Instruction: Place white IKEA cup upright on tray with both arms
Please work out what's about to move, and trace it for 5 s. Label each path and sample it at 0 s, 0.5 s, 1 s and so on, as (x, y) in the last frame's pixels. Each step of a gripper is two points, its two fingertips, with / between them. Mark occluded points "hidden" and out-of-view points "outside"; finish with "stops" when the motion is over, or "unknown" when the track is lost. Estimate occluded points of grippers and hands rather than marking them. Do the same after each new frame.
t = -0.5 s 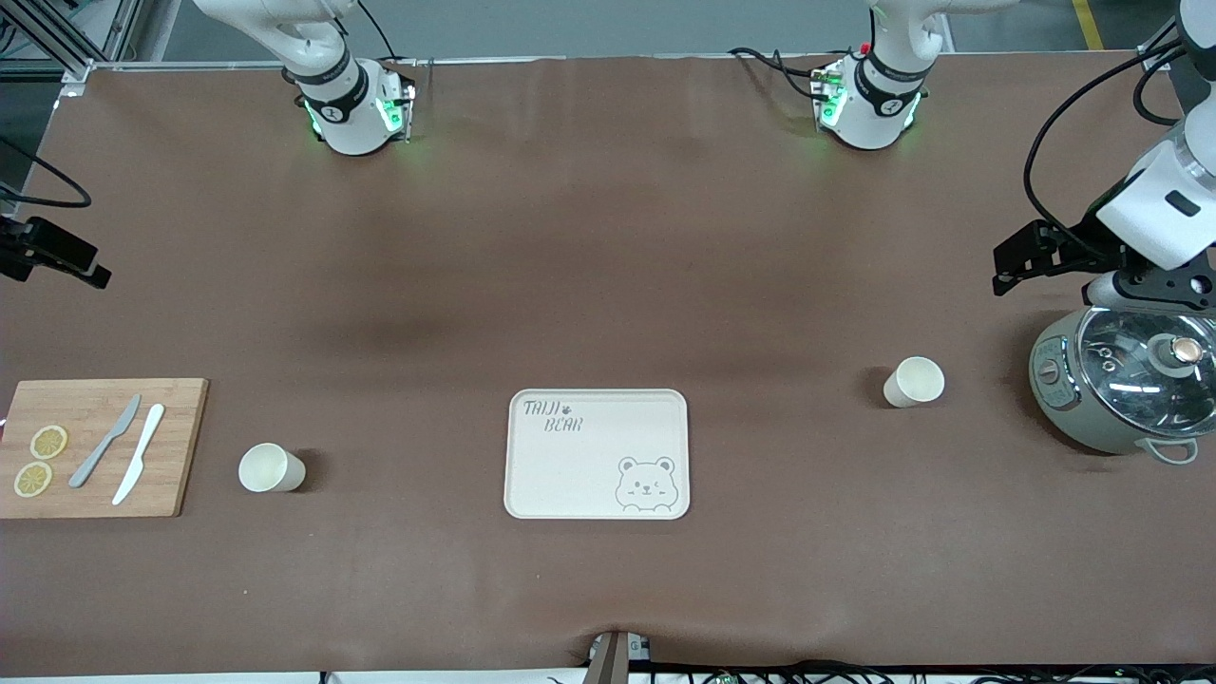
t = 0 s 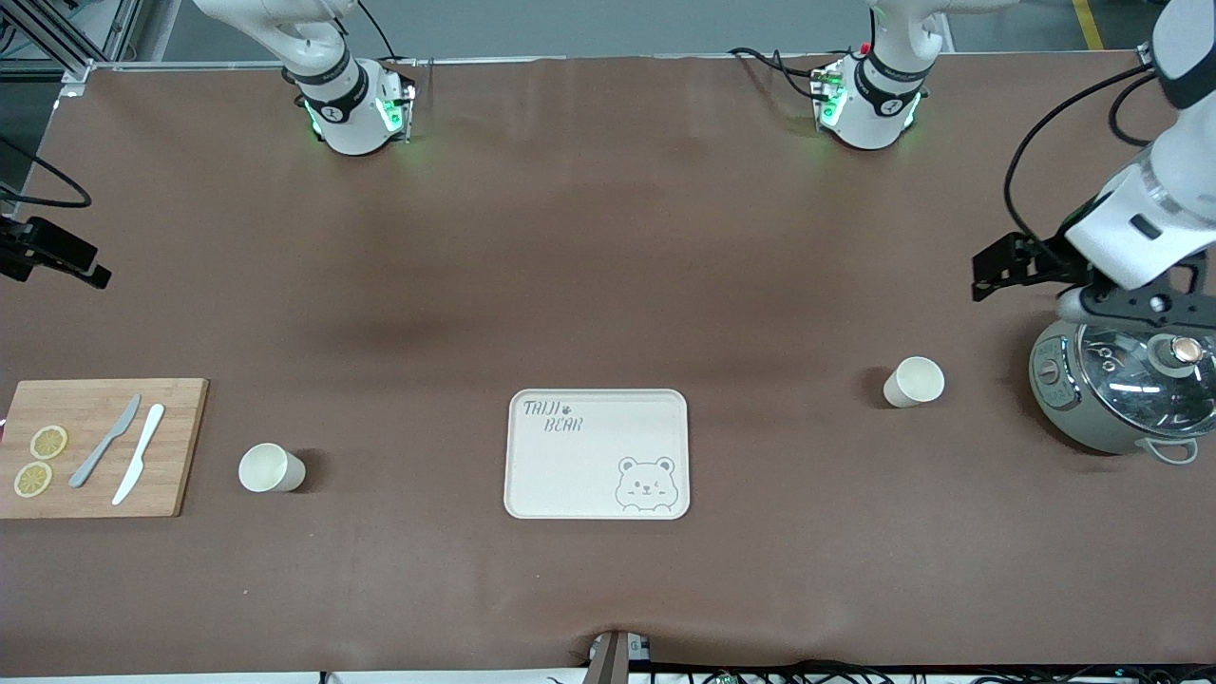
white cup: (270, 467) (270, 467) (270, 467) (270, 467) (270, 467) (270, 467) (270, 467) (272, 471) (283, 482) (308, 493) (372, 490)
white cup: (914, 382) (914, 382) (914, 382) (914, 382) (914, 382) (914, 382) (914, 382) (913, 387) (857, 403) (744, 422) (681, 436)
robot's left gripper: (973, 297)/(1051, 306) (827, 361)/(893, 368) (883, 382)/(946, 396) (918, 348)/(976, 363) (916, 349)/(970, 365) (913, 366)/(966, 382) (921, 381)/(973, 399) (934, 394)/(956, 401) (889, 408)/(892, 408) (752, 423)/(755, 422) (696, 434)/(699, 433)
robot's right gripper: (35, 276)/(107, 283) (36, 278)/(107, 284) (85, 302)/(154, 305) (174, 389)/(237, 390) (215, 445)/(273, 447) (255, 467)/(308, 468) (269, 473)/(317, 473) (289, 476)/(298, 476) (290, 483)/(292, 483) (318, 496)/(320, 496) (387, 488)/(388, 488)

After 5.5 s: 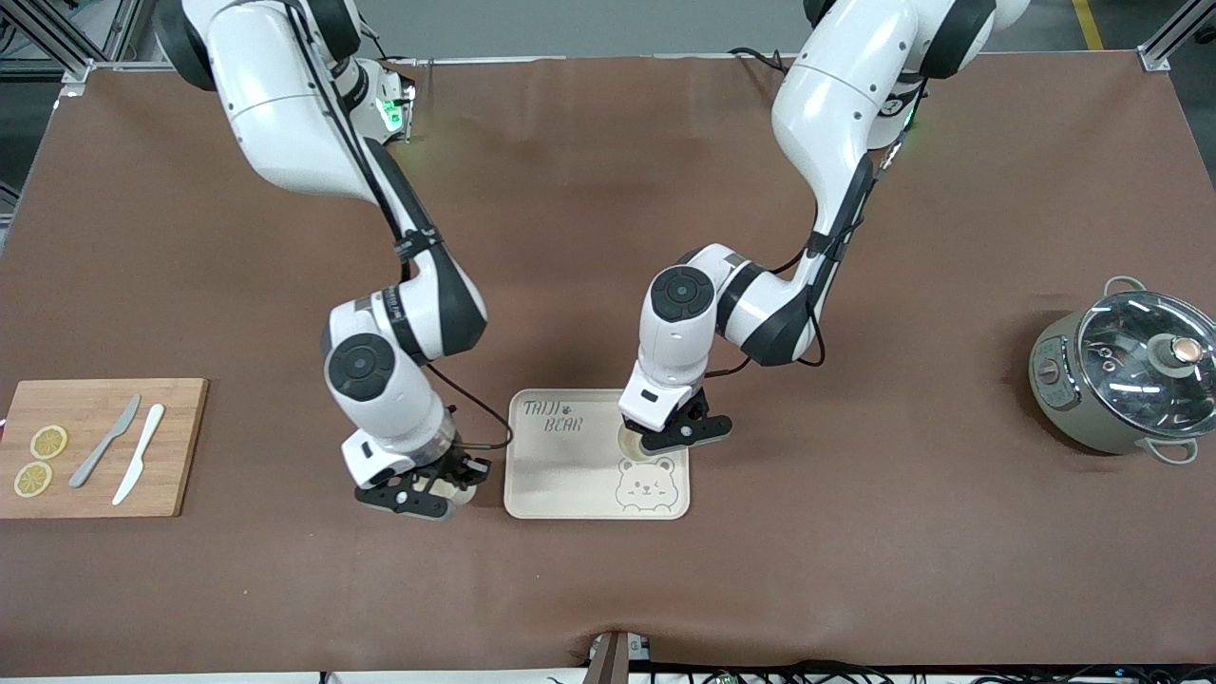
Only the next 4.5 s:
white cup: (450, 484) (485, 475) (519, 459) (530, 454) stops
robot's left gripper: (661, 434)/(664, 433) (654, 436)/(657, 435) (651, 450)/(689, 441) (680, 454)/(732, 435) (804, 425)/(867, 412) (965, 348)/(1043, 354) (1005, 263)/(1087, 278) (1005, 222)/(1089, 238) (1019, 246)/(1104, 261) (1039, 263)/(1125, 277)
robot's right gripper: (462, 484)/(464, 484) (504, 477)/(506, 477) (533, 460)/(535, 461) (541, 455)/(543, 456) (528, 453)/(554, 460) (498, 462)/(542, 475) (395, 472)/(452, 488) (242, 468)/(306, 483) (115, 448)/(182, 461) (55, 394)/(125, 405)

